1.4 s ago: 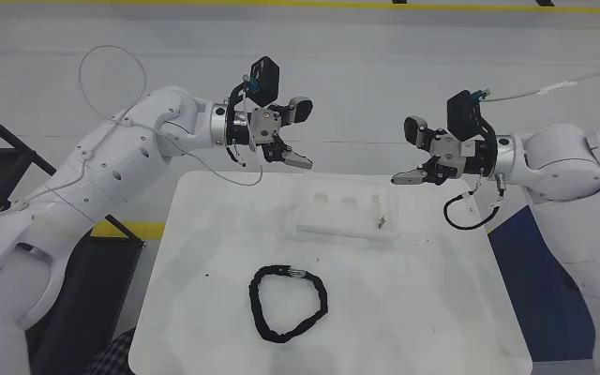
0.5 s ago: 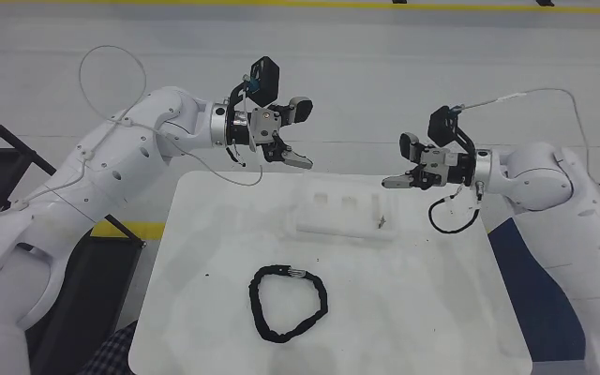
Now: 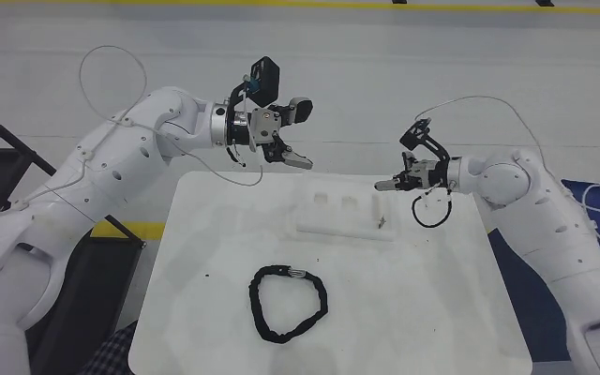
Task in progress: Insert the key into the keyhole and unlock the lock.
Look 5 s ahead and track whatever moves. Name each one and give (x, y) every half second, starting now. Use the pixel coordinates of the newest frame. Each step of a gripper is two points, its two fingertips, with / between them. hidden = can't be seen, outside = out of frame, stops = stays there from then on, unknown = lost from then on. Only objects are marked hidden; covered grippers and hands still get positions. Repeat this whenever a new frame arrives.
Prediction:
small metal key: (382, 222) (382, 222) (382, 222) (382, 222) (382, 222) (382, 222) (382, 221) (382, 220) (381, 212) (381, 204) (378, 200)
robot's right gripper: (375, 189)/(398, 162) (366, 204)/(400, 195) (354, 215)/(389, 210) (357, 218)/(393, 213) (357, 226)/(394, 219) (368, 223)/(385, 221) (372, 223)/(383, 222) (377, 223)/(378, 223) (379, 213)/(380, 213) (375, 204)/(376, 204) (374, 198)/(375, 198)

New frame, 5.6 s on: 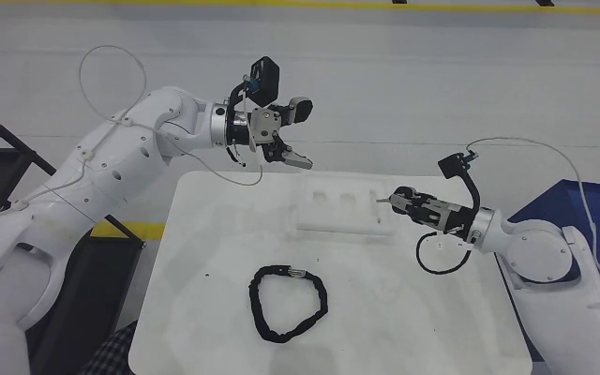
robot's left gripper: (310, 106)/(311, 168) (311, 109)/(312, 171) (312, 165)/(309, 221) (306, 204)/(300, 256) (299, 215)/(294, 264) (300, 213)/(296, 262) (296, 220)/(289, 272) (297, 243)/(283, 294) (299, 251)/(282, 300) (299, 251)/(284, 297) (298, 273)/(297, 276)

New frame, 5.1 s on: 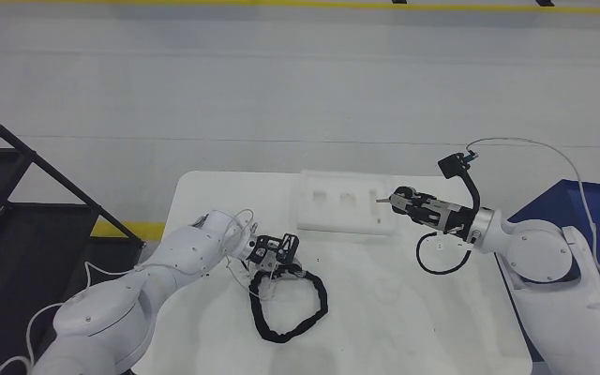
small metal key: (386, 201) (386, 201) (377, 217) (377, 223) (380, 223) (378, 223) (376, 224) (374, 224) stops
black chain lock: (288, 302) (293, 297) (311, 275) (326, 259) (332, 249) (337, 244) (345, 245) (347, 245) (344, 249) stops
robot's left gripper: (299, 273)/(298, 274) (316, 259)/(316, 261) (328, 245)/(328, 246) (342, 240)/(342, 242) (345, 228)/(344, 230) (349, 233)/(349, 235) (360, 229)/(360, 231) stops
robot's right gripper: (388, 198)/(388, 197) (388, 198)/(388, 197) (373, 219)/(374, 218) (377, 225)/(377, 224) (381, 220)/(382, 220) (383, 219)/(384, 219) (380, 221)/(381, 220) (372, 222)/(373, 221) stops

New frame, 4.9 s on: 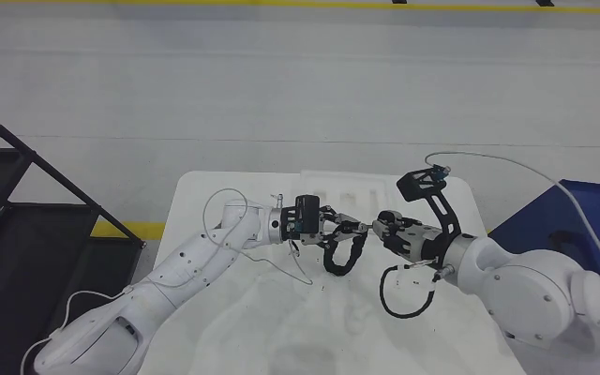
robot's left gripper: (361, 227)/(361, 229) (361, 227)/(361, 229) (362, 229)/(362, 231) (364, 230)/(364, 232) (363, 233)/(363, 235) (355, 233)/(355, 234) (353, 227)/(353, 229) (353, 234)/(353, 236) stops
robot's right gripper: (371, 224)/(372, 223) (370, 226)/(371, 226) (368, 228)/(369, 227) (364, 230)/(366, 230) (344, 232)/(379, 218) (348, 270)/(389, 217) (354, 279)/(389, 223) (358, 278)/(382, 209) (350, 291)/(367, 216) (349, 291)/(364, 216) (360, 278)/(371, 205)

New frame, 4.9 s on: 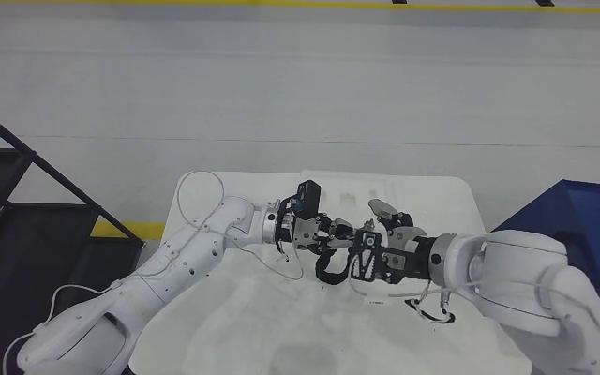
small metal key: (367, 229) (365, 231) (365, 233) (362, 235) (360, 236) (359, 236) (355, 232) (351, 244) (352, 260) (352, 272) (352, 272)
black chain lock: (338, 257) (338, 257) (337, 258) (338, 261) (346, 267) (350, 270) (345, 268) (337, 273) stops
robot's left gripper: (355, 237)/(355, 239) (355, 238)/(355, 240) (355, 239)/(355, 241) (356, 242)/(356, 244) (358, 244)/(358, 246) (358, 244)/(358, 246) (345, 238)/(345, 240) (336, 247)/(336, 248) (336, 252)/(336, 267) (340, 201)/(339, 253) (325, 127)/(327, 184)
robot's right gripper: (360, 279)/(372, 205) (363, 251)/(366, 217) (363, 240)/(364, 224) (357, 245)/(361, 230) (360, 237)/(360, 237) (358, 240)/(360, 235) (362, 260)/(396, 200) (372, 263)/(406, 203) (371, 265)/(401, 206) (373, 246)/(395, 188) (396, 193)/(409, 137)

